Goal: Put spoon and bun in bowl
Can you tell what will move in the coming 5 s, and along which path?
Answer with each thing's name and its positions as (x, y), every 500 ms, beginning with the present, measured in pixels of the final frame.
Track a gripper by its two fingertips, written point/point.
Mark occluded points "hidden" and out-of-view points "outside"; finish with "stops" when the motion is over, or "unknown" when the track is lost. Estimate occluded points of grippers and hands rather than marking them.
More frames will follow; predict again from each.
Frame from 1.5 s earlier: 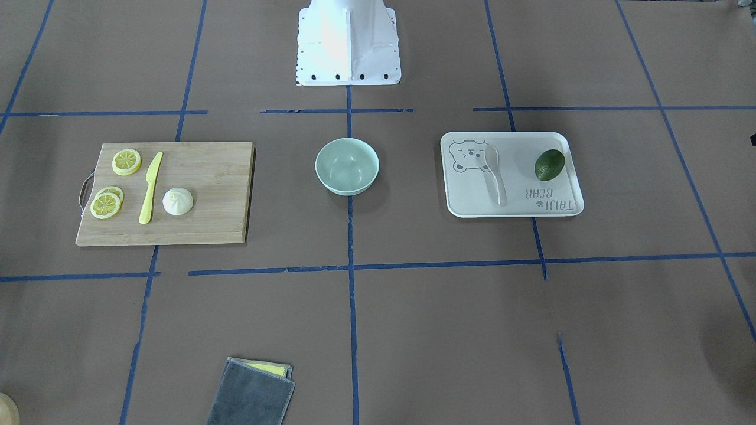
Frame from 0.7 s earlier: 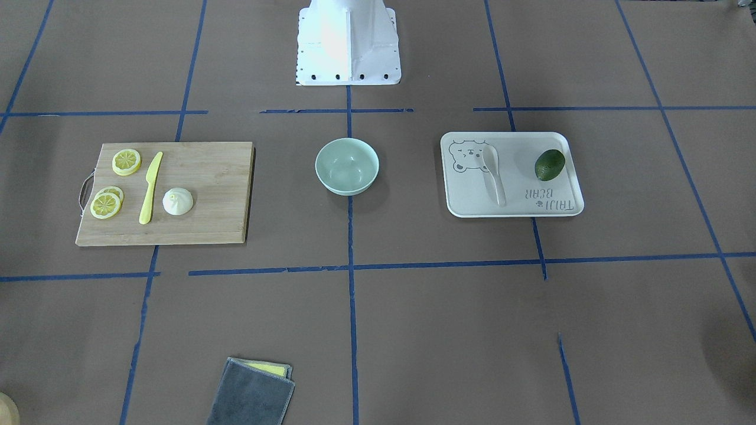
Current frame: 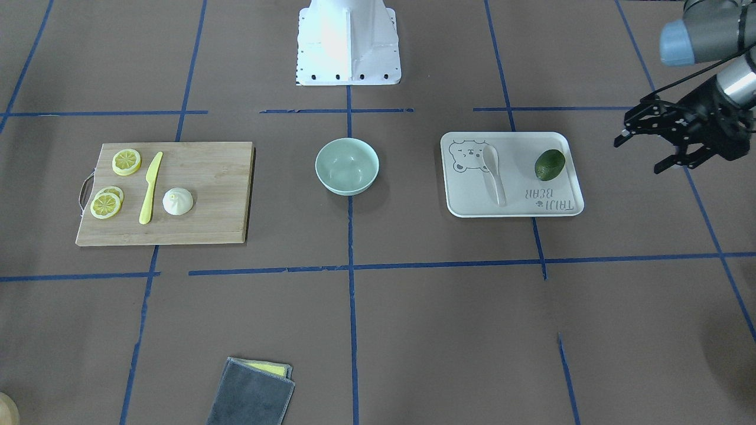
white spoon: (495, 172) (495, 172) (495, 172) (495, 172) (495, 172) (495, 172) (456, 172) (402, 172) (359, 172) (353, 175) (347, 177)
robot's left gripper: (656, 170)/(619, 146) (551, 186)/(512, 172) (521, 192)/(486, 189) (516, 193)/(486, 191) (509, 187)/(482, 186) (505, 186)/(483, 185) (494, 184)/(487, 184) (432, 171)/(425, 170) (351, 172)/(344, 171) (353, 182)/(342, 180) (412, 190)/(375, 178)
robot's right gripper: outside outside outside outside outside outside outside outside outside outside (16, 177)/outside

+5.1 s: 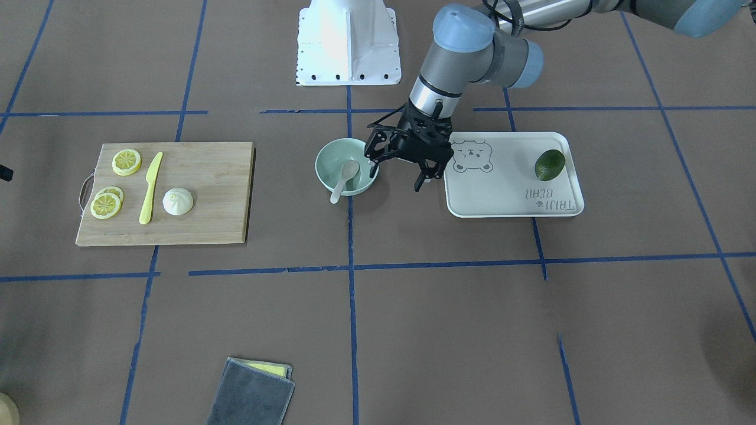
white bun: (177, 201) (177, 201) (177, 201) (177, 201) (187, 201) (213, 201) (242, 197) (280, 176) (319, 155) (340, 154) (350, 160)
robot's left gripper: (439, 198)/(397, 183) (498, 210)/(456, 192) (500, 210)/(457, 192) (500, 211)/(458, 194) (503, 211)/(460, 195) (505, 212)/(462, 195) (527, 209)/(483, 192) (553, 212)/(507, 195) (555, 213)/(509, 196) (562, 211)/(516, 195) (580, 211)/(534, 194)
robot's right gripper: (54, 183)/(17, 201) (172, 192)/(135, 203) (195, 195)/(157, 202) (194, 196)/(157, 201) (196, 198)/(168, 203) (207, 203)/(198, 204) (286, 186)/(280, 186) (344, 157)/(335, 158) (361, 148)/(328, 152) (361, 148)/(327, 152) (352, 145)/(318, 149)

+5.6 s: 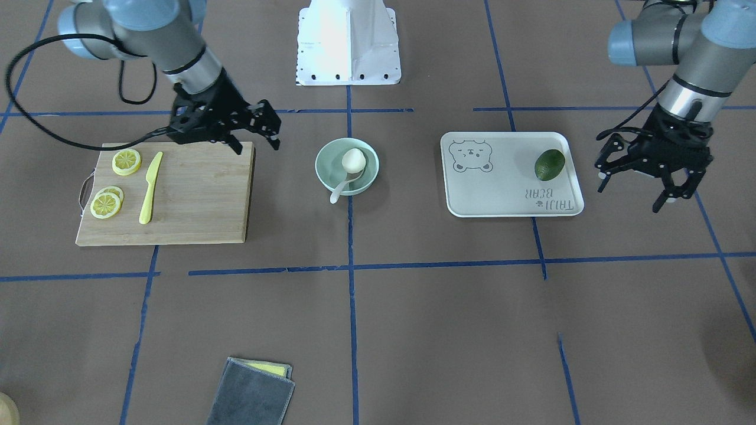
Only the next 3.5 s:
robot's left gripper: (688, 208)/(635, 188) outside/(732, 171) outside/(726, 149) outside/(731, 155) outside/(741, 158) outside outside outside
robot's right gripper: (230, 152)/(194, 158) (57, 165)/(17, 176) outside outside outside outside outside outside

